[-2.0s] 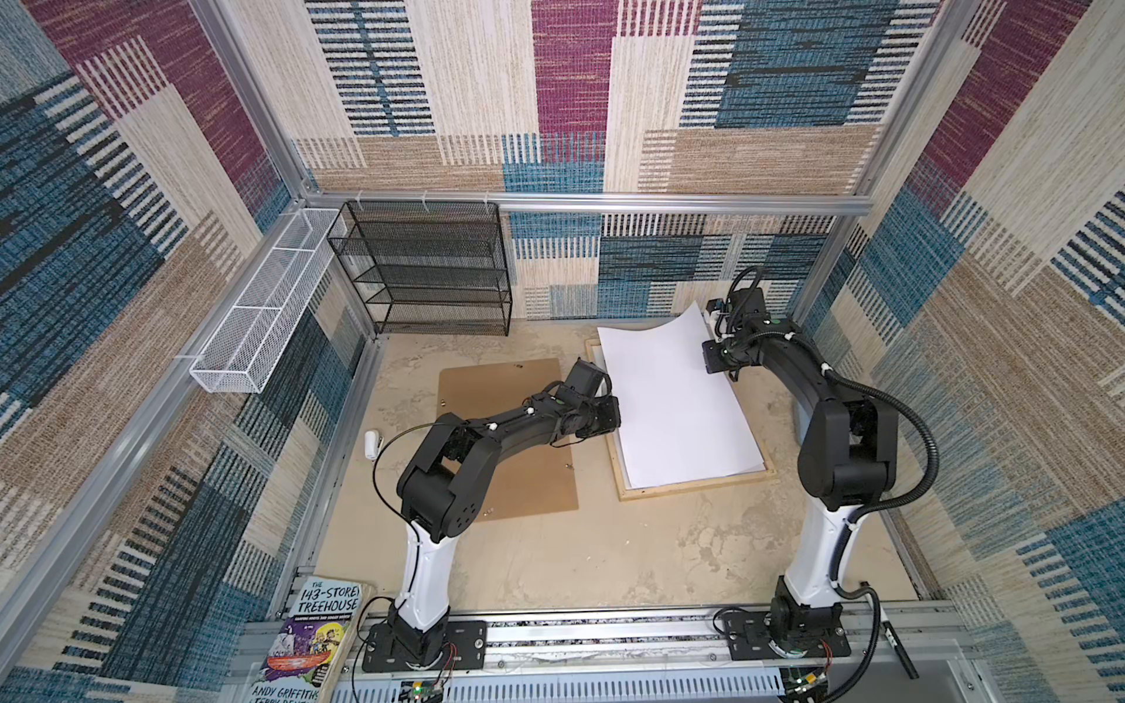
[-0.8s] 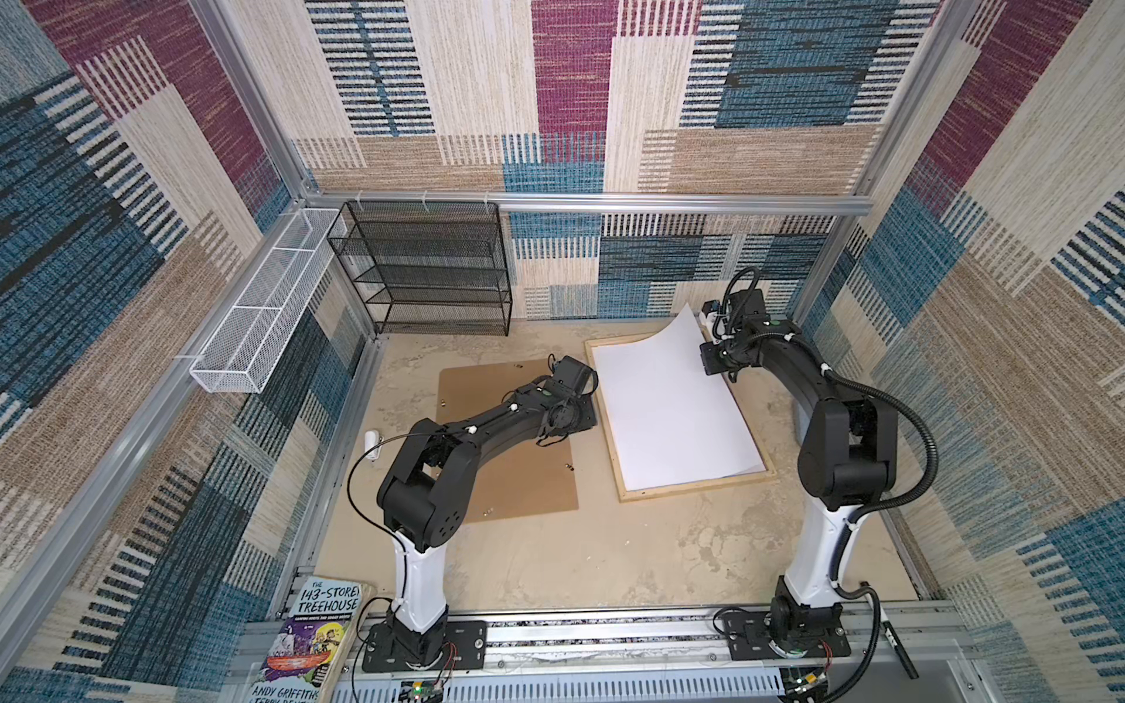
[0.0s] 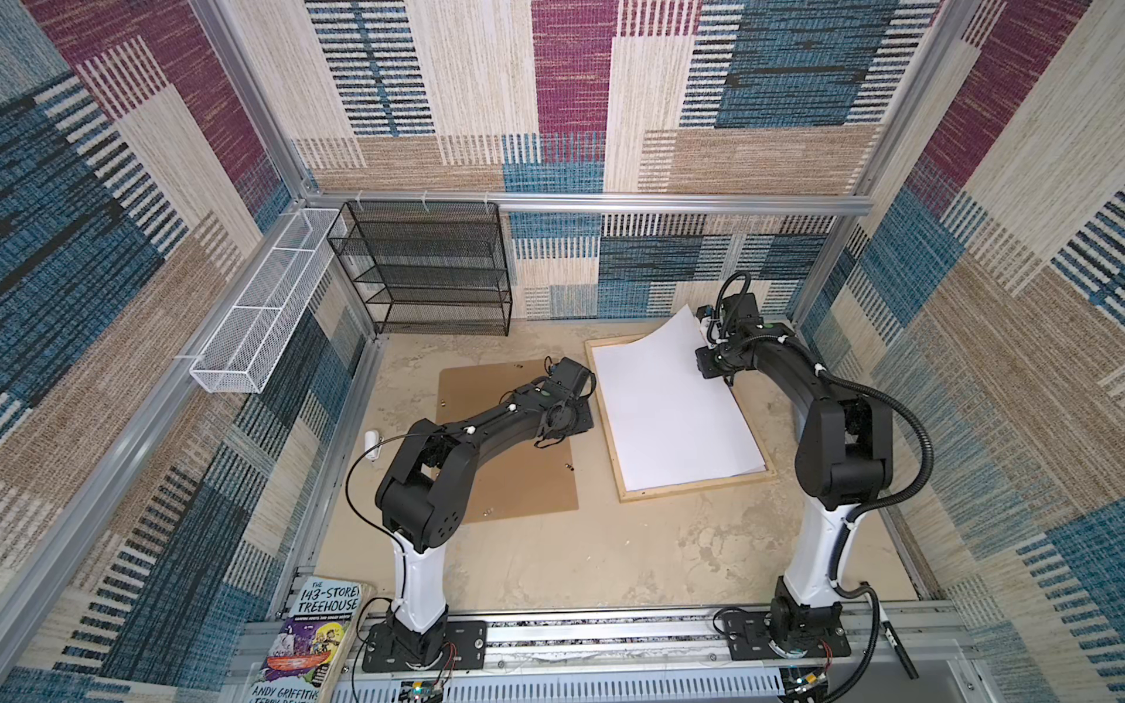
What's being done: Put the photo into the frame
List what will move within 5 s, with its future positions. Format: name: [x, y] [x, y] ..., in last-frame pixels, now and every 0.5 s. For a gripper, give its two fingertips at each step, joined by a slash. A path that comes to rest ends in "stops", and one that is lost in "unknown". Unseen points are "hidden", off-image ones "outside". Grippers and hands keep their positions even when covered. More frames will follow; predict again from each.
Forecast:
brown backing board: [501, 439] [501, 439] [501, 439] [501, 439] [501, 439] [501, 439] [501, 439] [503, 437] [510, 428] [516, 421] [517, 420]
robot's left gripper: [575, 423]/[584, 421] [573, 424]/[586, 421] [572, 425]/[586, 422] [567, 431]/[582, 427] [547, 438]/[565, 435] [471, 461]/[495, 453] [430, 502]/[456, 484] [429, 514]/[454, 494] [441, 509]/[463, 491] [458, 495]/[479, 479] [446, 497]/[470, 480]
robot's right gripper: [700, 367]/[710, 364] [703, 362]/[725, 357] [709, 359]/[733, 355] [688, 381]/[709, 383] [683, 393]/[706, 397] [608, 417]/[628, 417] [573, 457]/[593, 458] [573, 478]/[595, 477] [590, 465]/[613, 465] [593, 452]/[615, 451] [588, 458]/[610, 456]

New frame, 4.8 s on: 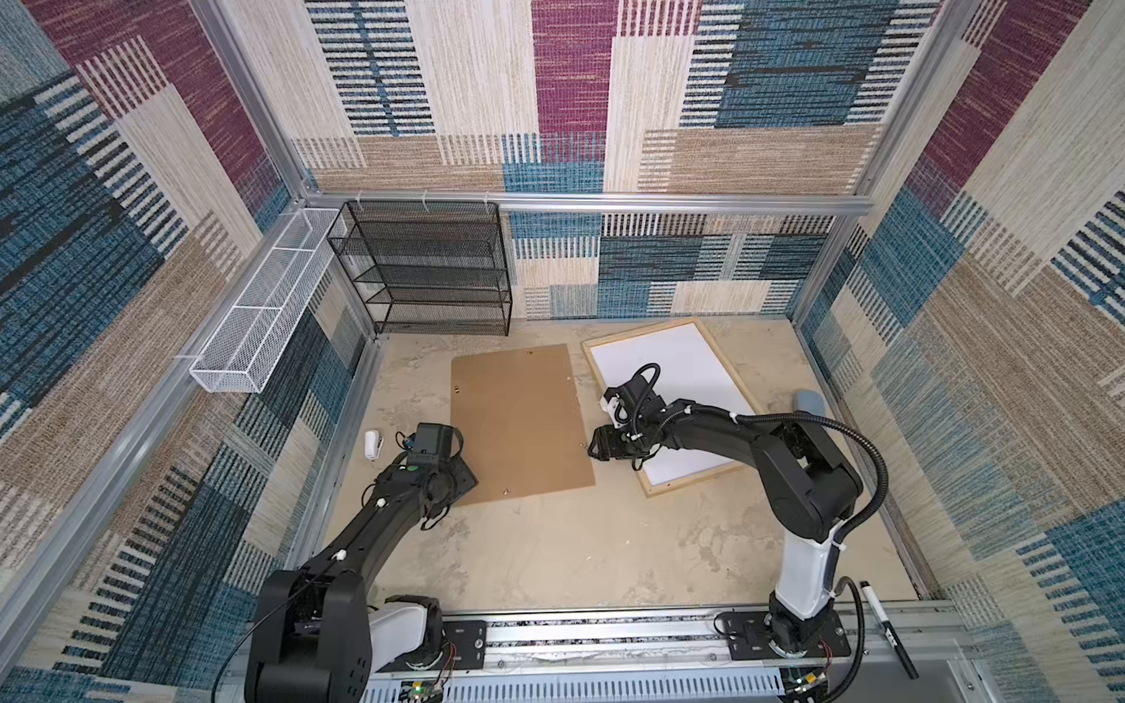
robot's left gripper: [443, 497]/[467, 478] [452, 499]/[475, 484] [472, 486]/[491, 473] [459, 487]/[481, 474] [467, 482]/[488, 469] [472, 480]/[491, 468] [476, 480]/[494, 468] [464, 489]/[485, 475] [452, 483]/[475, 470] [455, 479]/[476, 468] [462, 476]/[481, 469]

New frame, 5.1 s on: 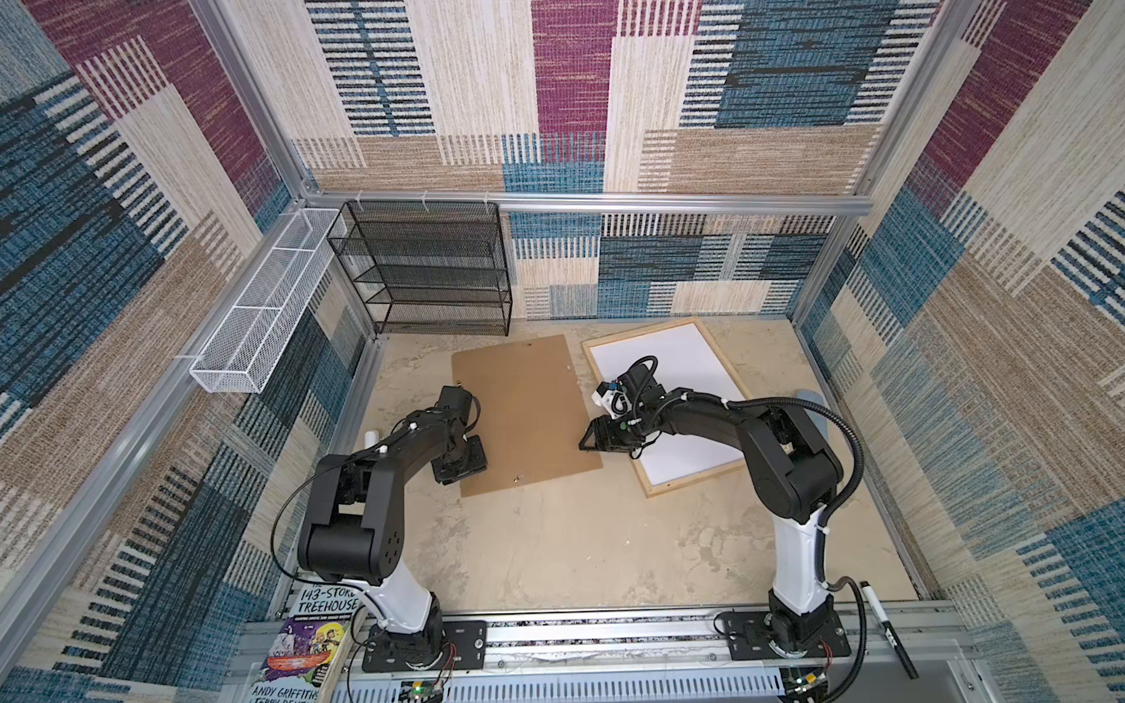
brown backing board: [520, 411] [518, 423] [515, 434] [515, 434] [517, 431] stops
robot's left gripper: [462, 477]/[481, 469] [467, 486]/[485, 481] [477, 490]/[496, 483] [440, 493]/[469, 481] [449, 488]/[473, 479] [462, 490]/[484, 481] [477, 513]/[500, 503] [469, 533]/[495, 522] [474, 528]/[500, 516] [477, 523]/[502, 511] [474, 517]/[499, 503]
robot's right gripper: [580, 449]/[597, 450] [585, 461]/[602, 461] [581, 485]/[599, 485] [584, 487]/[604, 488] [584, 486]/[604, 487] [588, 467]/[610, 468] stops

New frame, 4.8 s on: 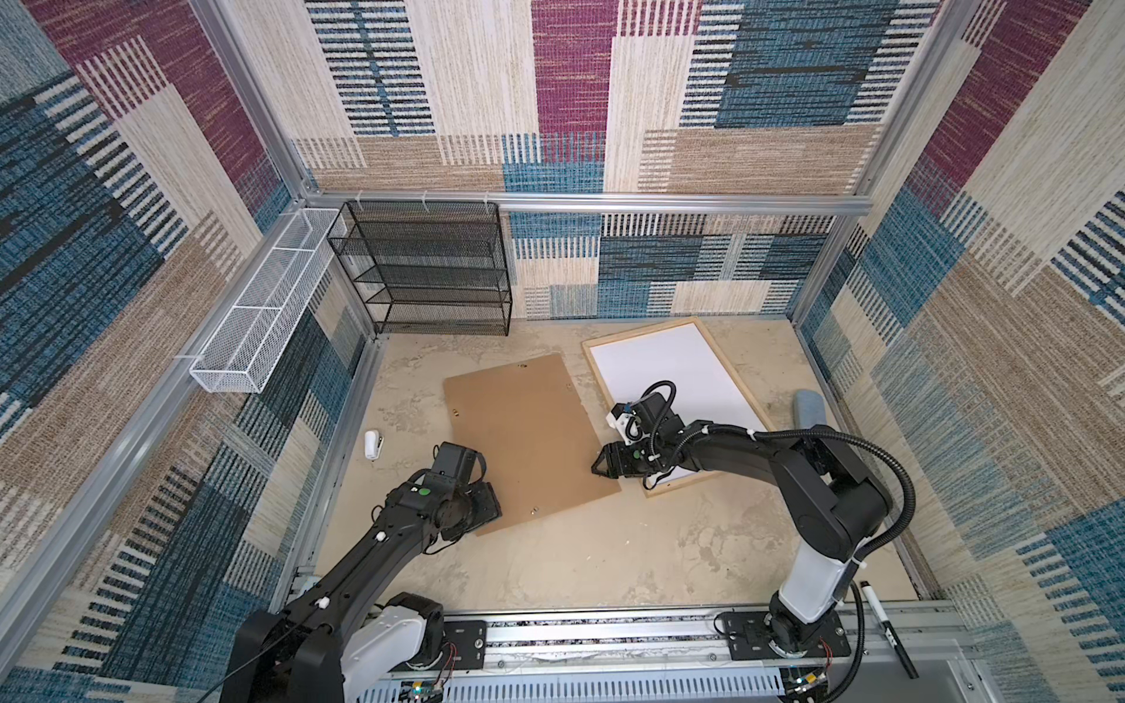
brown backing board: [524, 438] [526, 426] [534, 415] [536, 407] [538, 405] [540, 403] [540, 401] [540, 401] [543, 400] [552, 389] [561, 378]
robot's left gripper: [475, 519]/[500, 506] [474, 500]/[499, 486] [487, 464]/[510, 450] [500, 453]/[519, 441] [490, 448]/[506, 440] [497, 436]/[514, 430] [501, 425]/[514, 422] [516, 419]/[516, 419] [505, 424]/[506, 424] [504, 422]/[506, 422] [523, 407]/[524, 406]
robot's right gripper: [593, 474]/[613, 474] [593, 474]/[613, 473] [590, 475]/[609, 474] [585, 487]/[602, 486] [586, 486]/[603, 485] [582, 487]/[598, 486] [582, 488]/[598, 486] [585, 486]/[601, 485] [600, 443]/[617, 441] [695, 365]/[723, 372] [732, 350]/[760, 357]

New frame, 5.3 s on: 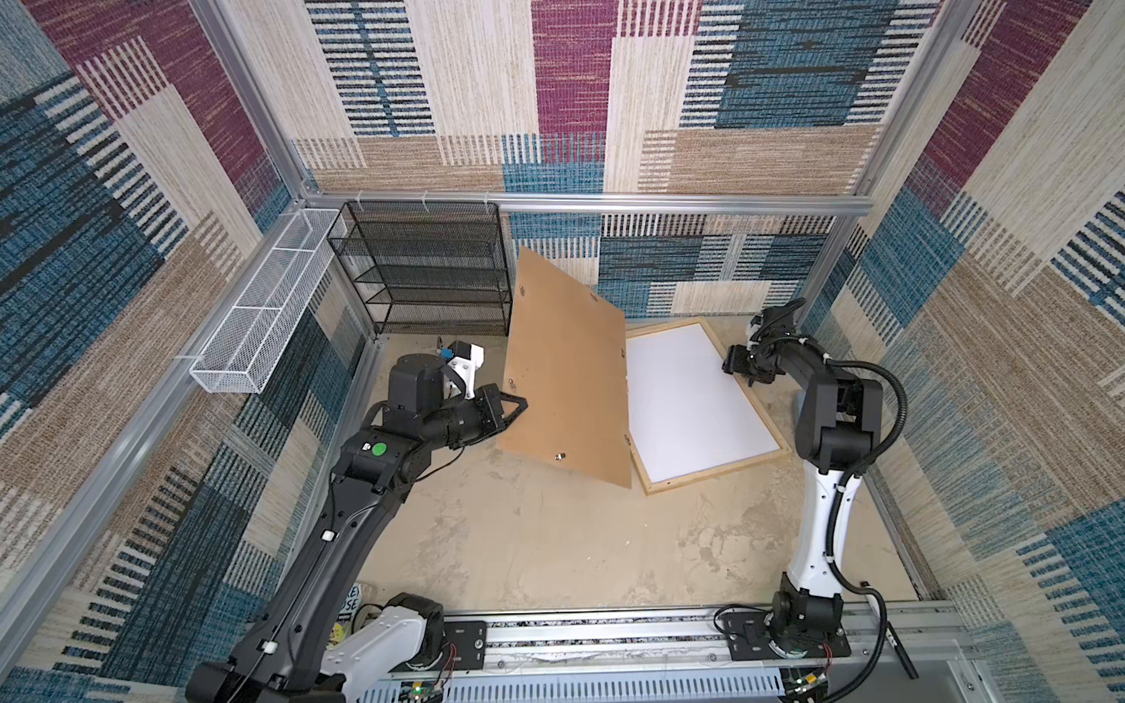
white photo sheet: [682, 399] [668, 409] [622, 425] [614, 431] [608, 436] stops
wooden picture frame: [682, 399] [668, 409] [622, 425] [614, 432] [608, 438] stops
brown backing board: [566, 371] [566, 366] [569, 376] [573, 402] [577, 423] [580, 420] [585, 418] [590, 419] [593, 421] stops
robot's left gripper: [524, 403]/[525, 402] [524, 399]/[525, 398] [526, 407]/[528, 407] [524, 437]/[524, 436] [536, 452]/[537, 451] [544, 448]/[545, 447] [550, 450]/[550, 449] [555, 449]/[556, 449] [559, 450]/[560, 449] stops
robot's right gripper: [725, 367]/[749, 373] [720, 397]/[735, 403] [688, 422]/[694, 424] [670, 429]/[683, 431] stops

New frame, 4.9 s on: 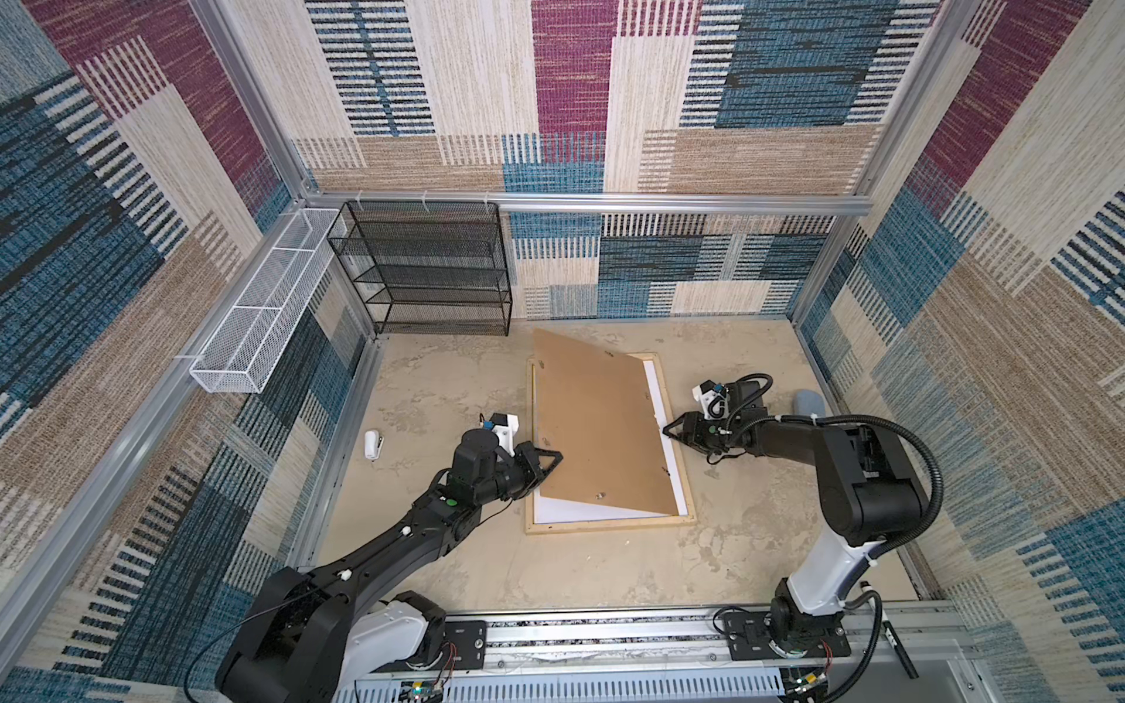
robot's left gripper: [560, 456]/[561, 456] [571, 451]/[571, 451] [560, 463]/[571, 455] [554, 460]/[572, 450] [551, 448]/[573, 442] [551, 452]/[573, 448] [541, 446]/[565, 444] [526, 446]/[549, 444] [515, 438]/[535, 436] [518, 427]/[537, 424] [521, 426]/[535, 424]

